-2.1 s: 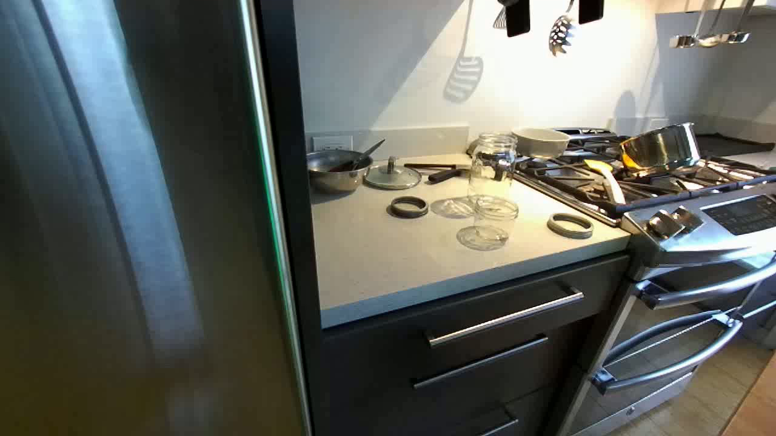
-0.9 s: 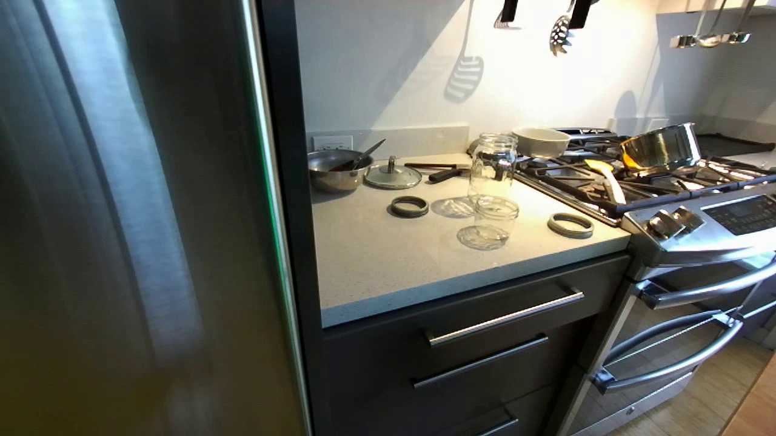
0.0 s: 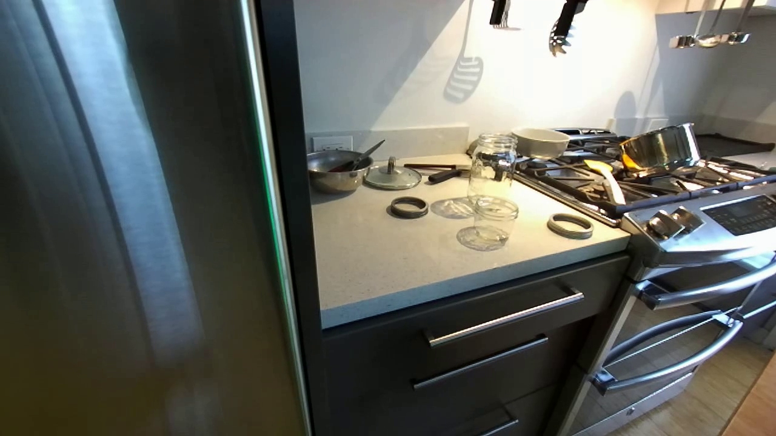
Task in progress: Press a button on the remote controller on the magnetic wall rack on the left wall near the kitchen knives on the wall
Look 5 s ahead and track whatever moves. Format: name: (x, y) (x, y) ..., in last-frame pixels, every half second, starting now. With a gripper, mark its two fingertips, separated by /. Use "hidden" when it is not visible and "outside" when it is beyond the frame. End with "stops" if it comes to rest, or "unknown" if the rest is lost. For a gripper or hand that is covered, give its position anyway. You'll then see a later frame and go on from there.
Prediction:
gripper: (559, 36)/(499, 25) (559, 35)/(499, 25) (548, 53)/(492, 37) (503, 83)/(458, 49) (459, 90)/(422, 44) (443, 97)/(410, 52) (431, 100)/(400, 63) (429, 103)/(397, 67) (403, 106)/(380, 73) (383, 103)/(367, 79) (369, 108)/(355, 91)

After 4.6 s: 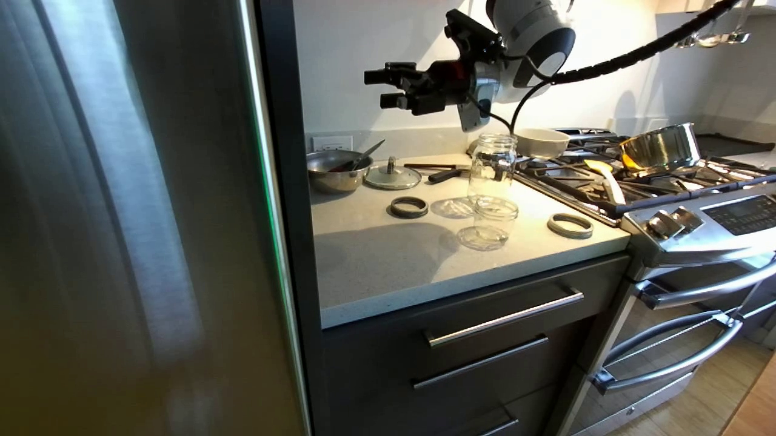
gripper: (380, 103)/(364, 80) (367, 109)/(353, 93) (349, 105)/(340, 94) (330, 102)/(328, 100) (321, 105)/(321, 105) (310, 108)/(310, 108) (302, 112)/(302, 111) (297, 112)/(297, 112) stops

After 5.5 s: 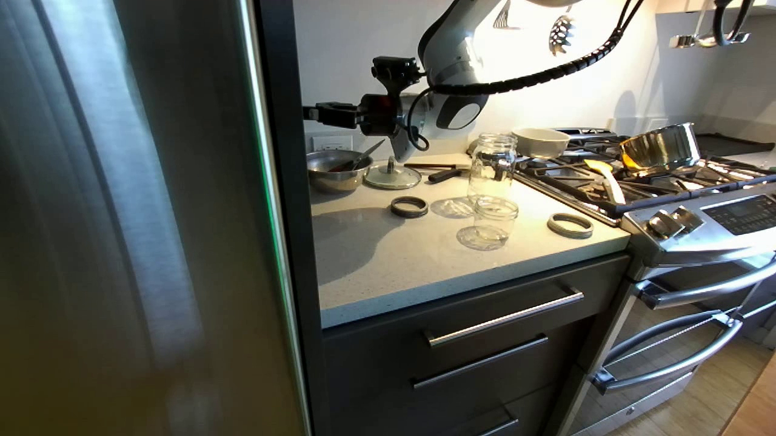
gripper: (293, 114)/(293, 114) (293, 114)/(293, 114) (293, 114)/(293, 114) (296, 111)/(296, 111) (299, 113)/(299, 113) (296, 115)/(296, 114) (295, 117)/(295, 117) (294, 117)/(294, 117) (287, 127)/(287, 127) (278, 131)/(278, 131) (284, 130)/(284, 130)

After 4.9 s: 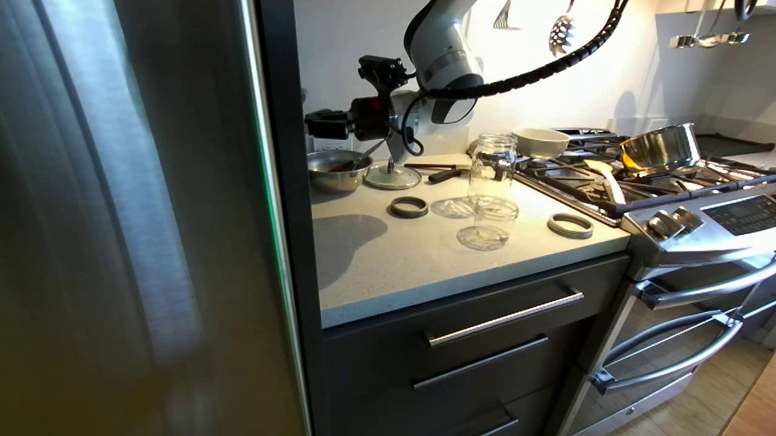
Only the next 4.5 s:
gripper: (282, 130)/(282, 130) (292, 123)/(292, 123) (295, 123)/(295, 123) (294, 127)/(294, 127) (304, 126)/(304, 126) (336, 112)/(334, 111) (368, 102)/(354, 97) (404, 97)/(379, 90) (439, 87)/(408, 81) (464, 93)/(429, 86)

